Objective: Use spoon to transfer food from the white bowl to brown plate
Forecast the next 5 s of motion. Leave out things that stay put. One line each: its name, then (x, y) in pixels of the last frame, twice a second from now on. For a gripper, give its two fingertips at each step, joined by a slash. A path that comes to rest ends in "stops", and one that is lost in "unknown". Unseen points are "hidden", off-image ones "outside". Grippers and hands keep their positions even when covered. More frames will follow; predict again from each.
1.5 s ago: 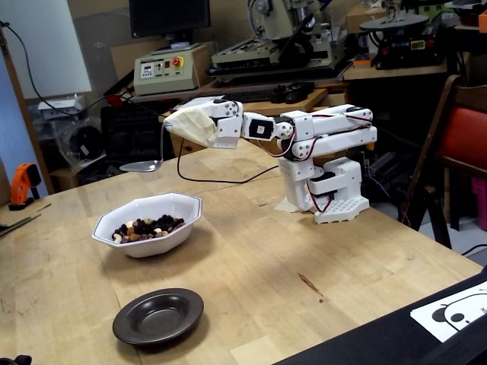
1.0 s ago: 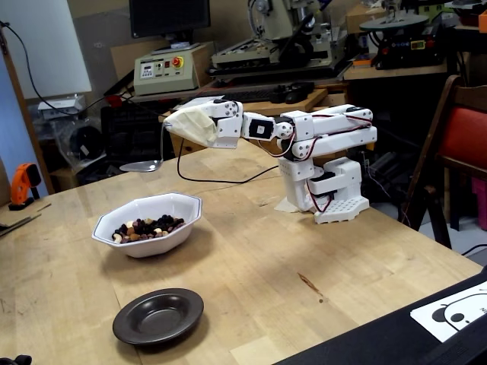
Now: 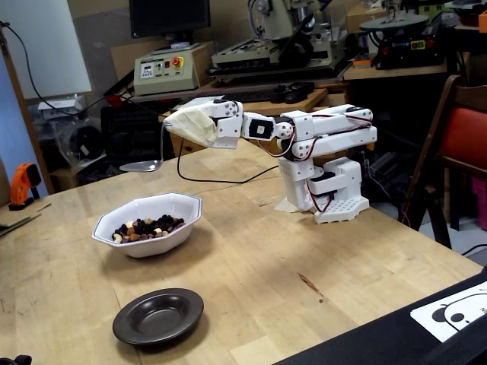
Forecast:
bent metal spoon: (151, 158) (151, 158) (151, 158) (151, 158) (151, 158) (154, 169) (165, 183) (171, 187) (173, 183) (177, 188) (178, 196)
taped white gripper: (164, 121)/(166, 127) (164, 121)/(166, 127) (164, 121)/(166, 127) (164, 121)/(166, 127) (164, 121)/(166, 127) (163, 131)/(165, 137) (164, 145)/(166, 150) (165, 149)/(168, 155) (165, 148)/(169, 153) (168, 153)/(171, 159) (169, 162)/(172, 167)

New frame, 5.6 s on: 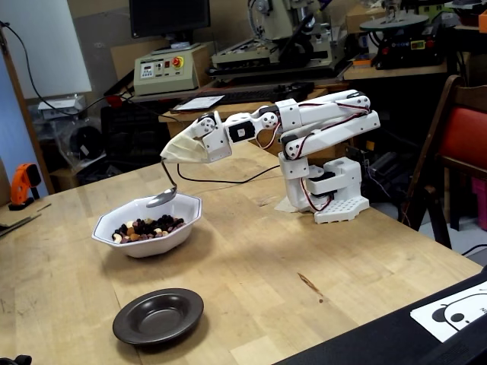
bent metal spoon: (165, 190) (165, 192) (180, 214) (179, 214) (178, 214) (177, 214) (169, 211) (172, 216) stops
taped white gripper: (161, 156)/(164, 161) (161, 157)/(164, 162) (167, 183)/(171, 189) (166, 183)/(170, 189) (165, 183)/(169, 189) (164, 183)/(168, 189) (155, 179)/(159, 184) (158, 184)/(162, 190) stops

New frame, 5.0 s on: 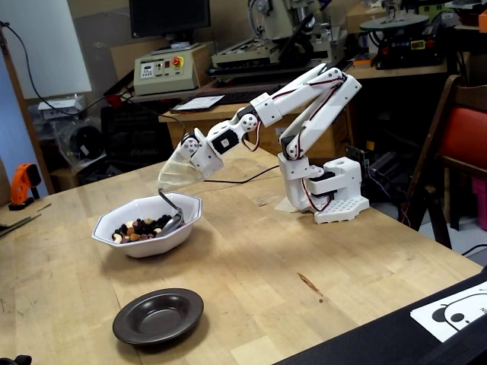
bent metal spoon: (172, 217) (150, 212) (156, 217) (163, 220) (168, 221) (141, 205) (137, 199) (129, 169) (127, 163) (134, 174) (142, 187)
brown almond: (148, 236) (148, 236) (146, 236) (145, 236) (145, 236) (130, 218) (125, 212) (114, 181) (112, 175) (118, 187) (126, 201)
dark raisin: (141, 231) (141, 231) (140, 231) (139, 231) (139, 231) (123, 220) (119, 214) (107, 181) (105, 175) (110, 187) (117, 202)
taped white gripper: (158, 186)/(162, 192) (142, 179)/(146, 184) (146, 184)/(150, 189) (151, 189)/(154, 194) (154, 193)/(158, 198) (135, 171)/(139, 176) (132, 165)/(135, 170) (131, 135)/(134, 141) (131, 129)/(133, 135) (138, 137)/(140, 143) (147, 146)/(149, 152)

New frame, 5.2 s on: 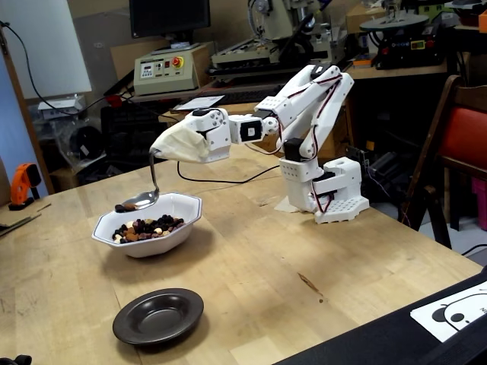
bent metal spoon: (145, 192) (168, 199) (185, 207) (176, 220) (168, 238) (164, 243) (169, 260) (177, 272) (179, 278) (158, 266) (159, 270)
brown almond: (129, 207) (155, 216) (174, 226) (167, 239) (159, 257) (154, 262) (162, 278) (171, 292) (169, 300) (145, 290) (146, 294)
dark raisin: (119, 208) (144, 218) (162, 228) (156, 243) (149, 261) (145, 267) (152, 283) (160, 298) (161, 314) stops
taped white gripper: (151, 150)/(153, 156) (173, 155)/(175, 161) (188, 161)/(191, 167) (179, 172)/(181, 178) (168, 192)/(171, 198) (163, 198)/(166, 204) (166, 214)/(169, 221) (170, 232)/(174, 238) (172, 237)/(176, 243) (154, 221)/(157, 227) (154, 227)/(157, 232)

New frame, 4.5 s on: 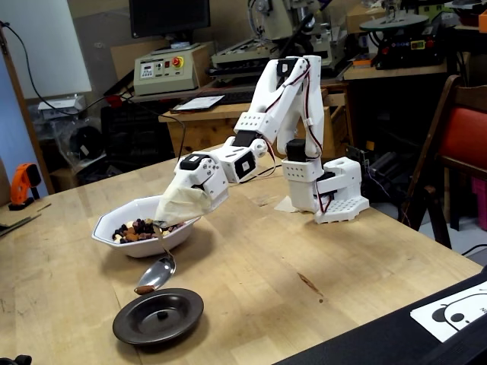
bent metal spoon: (158, 266) (159, 270) (160, 272) (160, 272) (160, 272) (171, 283) (174, 285) (167, 281) (145, 257) (113, 214) (107, 195)
brown almond: (145, 290) (146, 294) (147, 296) (147, 296) (147, 296) (156, 315) (157, 324) stops
taped white gripper: (154, 221)/(157, 227) (154, 227)/(157, 232) (154, 229)/(157, 234) (154, 229)/(157, 234) (154, 229)/(157, 234) (163, 240)/(167, 245) (166, 243)/(170, 248) (160, 237)/(164, 242) (141, 212)/(144, 218) (114, 171)/(117, 177) (110, 153)/(113, 159)

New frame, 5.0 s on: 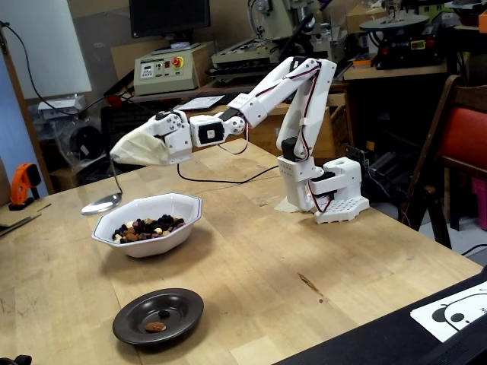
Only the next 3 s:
bent metal spoon: (107, 195) (128, 198) (136, 188) (139, 175) (142, 163) (145, 151) (147, 149)
taped white gripper: (110, 153)/(113, 159) (132, 157)/(135, 163) (144, 148)/(147, 154) (150, 136)/(152, 142) (156, 125)/(158, 131) (162, 114)/(164, 120) (165, 112)/(167, 118)

